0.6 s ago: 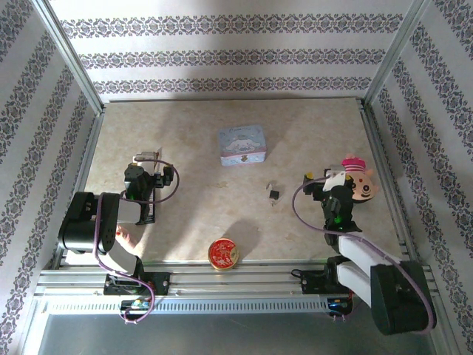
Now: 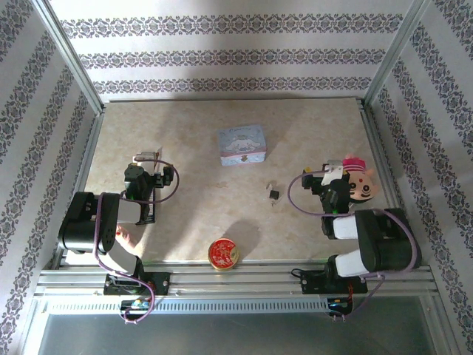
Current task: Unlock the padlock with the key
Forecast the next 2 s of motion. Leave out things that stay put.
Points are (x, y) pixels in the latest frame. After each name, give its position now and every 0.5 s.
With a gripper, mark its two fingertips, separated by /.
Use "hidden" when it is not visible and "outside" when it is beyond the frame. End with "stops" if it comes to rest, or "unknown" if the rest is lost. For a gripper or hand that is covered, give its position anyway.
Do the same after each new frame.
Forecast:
robot's right gripper: (310, 169)/(336, 170) (307, 159)/(331, 159) (302, 162)/(325, 160) (301, 163)/(325, 161) unknown

